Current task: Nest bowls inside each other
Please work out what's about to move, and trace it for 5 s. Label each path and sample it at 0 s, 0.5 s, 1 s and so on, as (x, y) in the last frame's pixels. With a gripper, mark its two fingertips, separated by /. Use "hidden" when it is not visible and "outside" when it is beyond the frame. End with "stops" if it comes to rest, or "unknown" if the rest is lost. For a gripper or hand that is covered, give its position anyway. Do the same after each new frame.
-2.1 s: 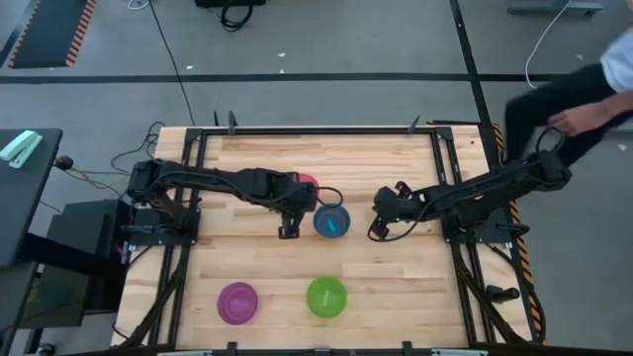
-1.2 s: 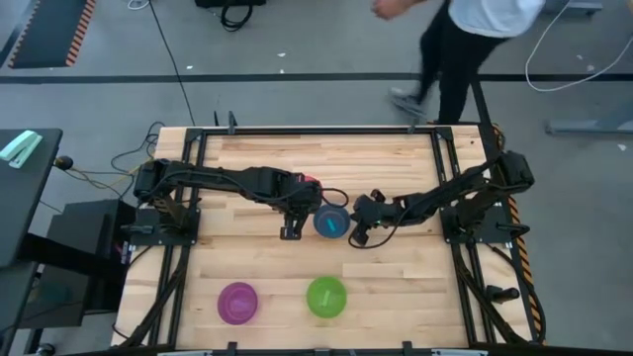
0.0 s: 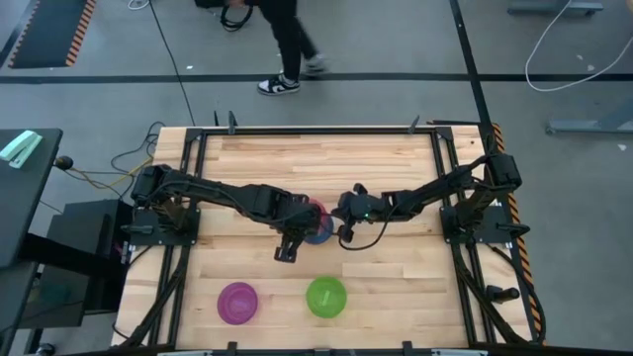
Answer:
red bowl: (310, 216) (310, 216) (311, 216) (311, 213) (310, 208) (310, 203) stops
robot's left gripper: (304, 236)/(304, 236) (305, 238)/(305, 239) (307, 236)/(307, 237) (308, 225)/(308, 227) (309, 219)/(308, 222) (312, 215)/(312, 220) (296, 188)/(296, 193) (274, 156)/(275, 161) (254, 141)/(256, 144) (246, 139)/(248, 141) (246, 138)/(248, 140)
robot's right gripper: (332, 211)/(332, 211) (338, 206)/(338, 206) (339, 206)/(339, 206) (340, 206)/(340, 206) (340, 207)/(341, 206) (340, 207)/(341, 206) (338, 218)/(338, 217) (349, 230)/(349, 229) (354, 245)/(354, 244) (350, 262)/(351, 261) (351, 280)/(351, 278)

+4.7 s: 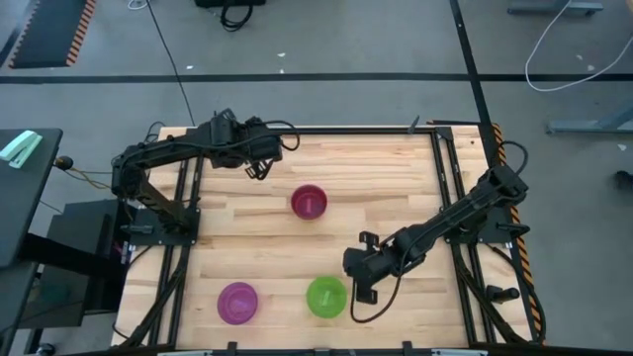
green bowl: (326, 297) (326, 297) (326, 297) (326, 297) (326, 297) (328, 299) (332, 300) (334, 298) (337, 296) (338, 291) (331, 272)
robot's left gripper: (245, 137)/(247, 140) (248, 141)/(249, 143) (251, 146)/(252, 148) (253, 149)/(254, 150) stops
robot's right gripper: (351, 273)/(352, 271) (351, 288)/(351, 284) (344, 288)/(344, 283) (340, 287)/(340, 282) (339, 288)/(339, 283) (338, 286)/(338, 281) (339, 285)/(338, 279) (341, 284)/(341, 279) (339, 279)/(339, 276) (337, 273)/(337, 272) (333, 253)/(333, 253)

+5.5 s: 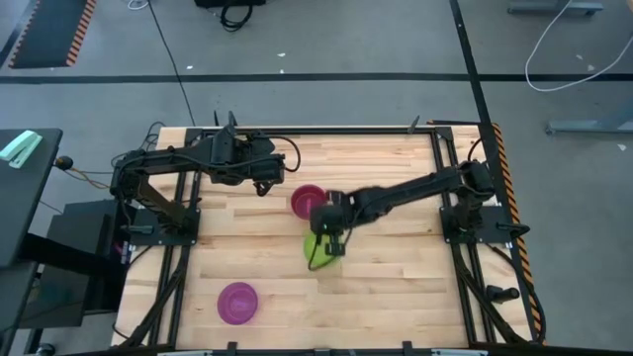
green bowl: (322, 248) (312, 208) (309, 200) stops
robot's left gripper: (254, 151)/(254, 152) (253, 151)/(254, 152) (251, 145)/(252, 146) (250, 143)/(251, 144) (251, 144)/(251, 144) (250, 143)/(251, 144) (246, 178)/(247, 179) (240, 218)/(240, 219) (237, 237)/(238, 238) (229, 232)/(229, 232) (236, 266)/(236, 266)
robot's right gripper: (324, 229)/(324, 229) (311, 186)/(311, 186) (312, 179)/(312, 179) (311, 185)/(311, 185) (312, 187)/(312, 187) (312, 184)/(313, 181) (325, 187)/(326, 184) (333, 210)/(333, 206) (340, 232)/(340, 228) (357, 240)/(357, 235) (380, 242)/(381, 237)

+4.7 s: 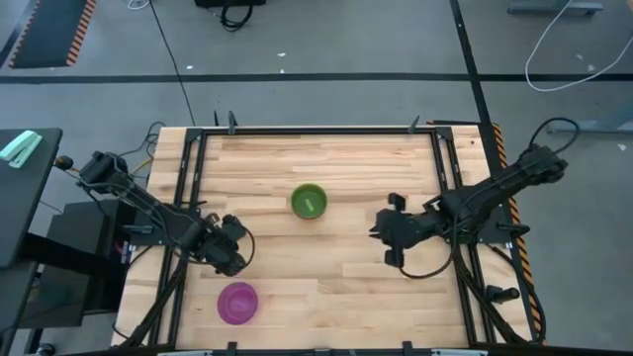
purple bowl: (237, 304) (237, 304) (237, 304) (236, 302) (235, 293) (236, 285) (240, 280) (253, 265) (270, 240) (288, 212) (302, 200)
robot's left gripper: (237, 245)/(237, 246) (236, 276)/(236, 276) (231, 285)/(232, 285) (230, 284)/(231, 286) (226, 276)/(227, 277) (226, 273)/(227, 274) (234, 264)/(234, 264) (247, 250)/(247, 250) (265, 224)/(265, 224) (281, 192)/(281, 192) (295, 179)/(295, 179)
robot's right gripper: (369, 236)/(370, 231) (382, 247)/(383, 243) (385, 246)/(387, 242) (385, 246)/(386, 242) (384, 247)/(385, 243) stops

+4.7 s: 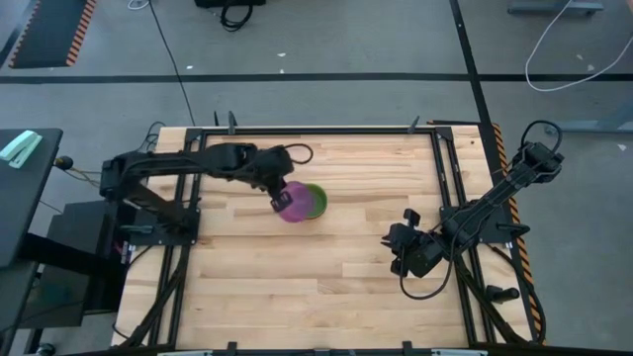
purple bowl: (295, 202) (307, 200) (311, 197) (311, 196) (311, 197) stops
robot's left gripper: (286, 185)/(286, 185) (304, 179)/(304, 179) (305, 178)/(305, 178) (303, 182)/(303, 182) (305, 181)/(305, 181) (305, 183)/(305, 183) (305, 185)/(305, 185) (305, 185)/(306, 186) (303, 183)/(304, 185) (315, 176)/(316, 179) (319, 181)/(319, 182)

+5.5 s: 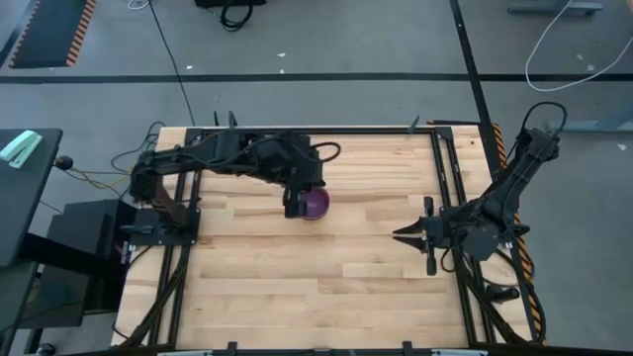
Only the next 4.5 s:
robot's left gripper: (324, 183)/(324, 184) (298, 173)/(298, 174) (278, 175)/(278, 176) (277, 177)/(277, 178) (274, 195)/(273, 196) (246, 192)/(245, 195) (231, 198)/(231, 200) (229, 203)/(228, 205) (233, 203)/(233, 205) (233, 196)/(233, 197)
robot's right gripper: (393, 237)/(393, 232) (421, 256)/(419, 250) (458, 244)/(454, 239) (475, 258)/(469, 253) (513, 249)/(507, 245) (497, 239)/(491, 236) (480, 243)/(474, 239) (474, 248)/(469, 244) (470, 251)/(465, 247) (467, 244)/(462, 240)

